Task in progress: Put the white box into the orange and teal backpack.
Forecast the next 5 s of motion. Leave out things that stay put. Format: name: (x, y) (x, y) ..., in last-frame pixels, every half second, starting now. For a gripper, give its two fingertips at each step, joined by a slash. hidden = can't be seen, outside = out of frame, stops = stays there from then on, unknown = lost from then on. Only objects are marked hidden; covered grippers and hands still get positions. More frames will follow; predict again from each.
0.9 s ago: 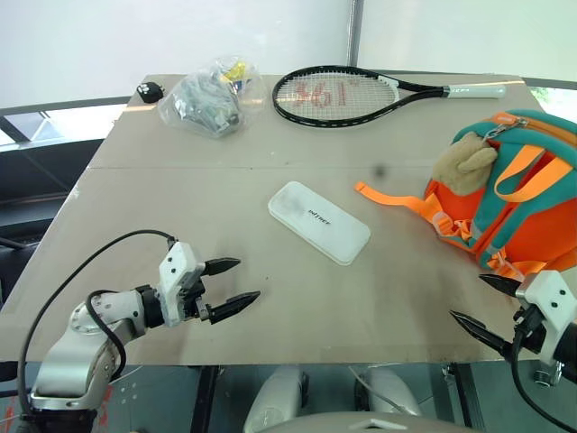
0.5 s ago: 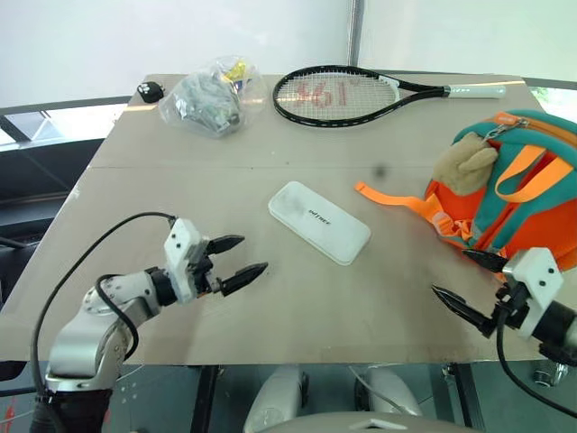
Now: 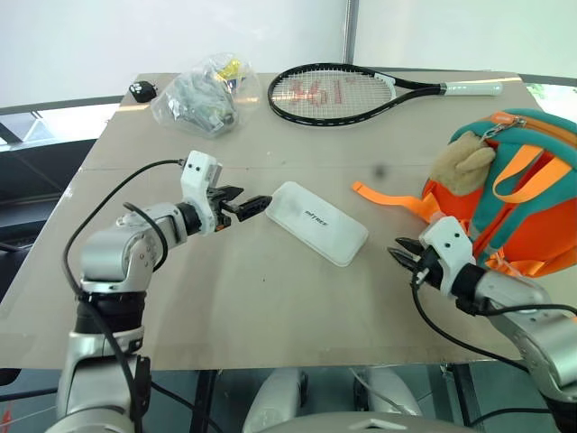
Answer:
white plastic box: (318, 223) (322, 225) (326, 228) (330, 231) (323, 227) (321, 223) (318, 207) (316, 189) (269, 149) (267, 129) (326, 144)
orange and teal backpack: (512, 191) (512, 191) (512, 191) (512, 191) (512, 191) (512, 191) (512, 191) (512, 191) (482, 169) (456, 162) (461, 182)
beige plush zipper charm: (462, 162) (462, 162) (462, 162) (462, 162) (462, 162) (462, 162) (462, 162) (462, 162) (409, 155) (385, 162) (406, 194)
left gripper: (243, 189)/(272, 198) (266, 210)/(283, 213) (287, 232)/(293, 230) (286, 232)/(295, 224) (297, 231)/(307, 225) (301, 226)/(308, 222) (300, 214)/(307, 208) (300, 198)/(307, 193) (261, 161)/(263, 154) (258, 145)/(259, 137) (304, 156)/(307, 157)
right gripper: (395, 239)/(388, 249) (384, 237)/(379, 245) (379, 235)/(376, 242) (387, 232)/(385, 237) (378, 229)/(376, 235) (382, 226)/(378, 234) (485, 261)/(445, 290) (482, 198)/(463, 189) (430, 182)/(419, 176) (415, 187)/(408, 184) (443, 216)/(437, 213)

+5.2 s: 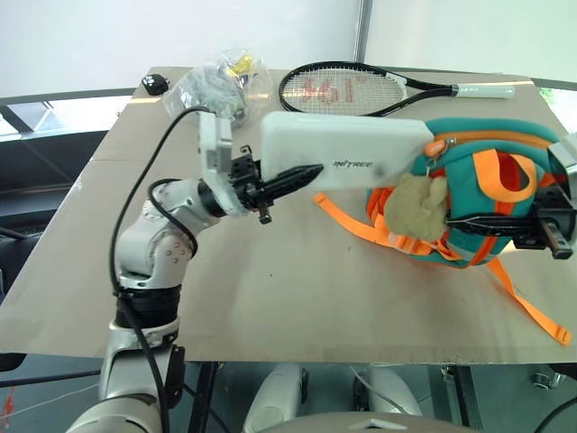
white plastic box: (347, 152) (383, 155) (375, 163) (365, 182) hidden hidden hidden hidden hidden hidden hidden
orange and teal backpack: (469, 190) (487, 195) (480, 193) (469, 195) (460, 198) (453, 200) (452, 199) (447, 193) (433, 180) (423, 176) (431, 157)
beige plush zipper charm: (417, 207) (421, 208) (411, 209) (396, 218) (382, 193) (370, 174) (369, 174) (357, 156) (311, 146) (308, 217) (305, 186)
left gripper: (321, 160)/(324, 167) (357, 153)/(361, 170) (356, 163)/(358, 181) (354, 185)/(356, 203) (365, 184)/(366, 203) (371, 182)/(375, 202) (365, 177)/(374, 193) (360, 164)/(366, 166) (318, 152)/(323, 148) (313, 222)/(318, 219) (311, 189)/(315, 187)
right gripper: (452, 225)/(445, 222) (454, 228)/(448, 226) (447, 218)/(441, 214) (437, 219)/(431, 216) (435, 220)/(429, 217) (433, 220)/(426, 217) (429, 217)/(423, 213) (431, 202)/(425, 197) (446, 165)/(441, 161) (464, 152)/(459, 147) (475, 135)/(470, 130)

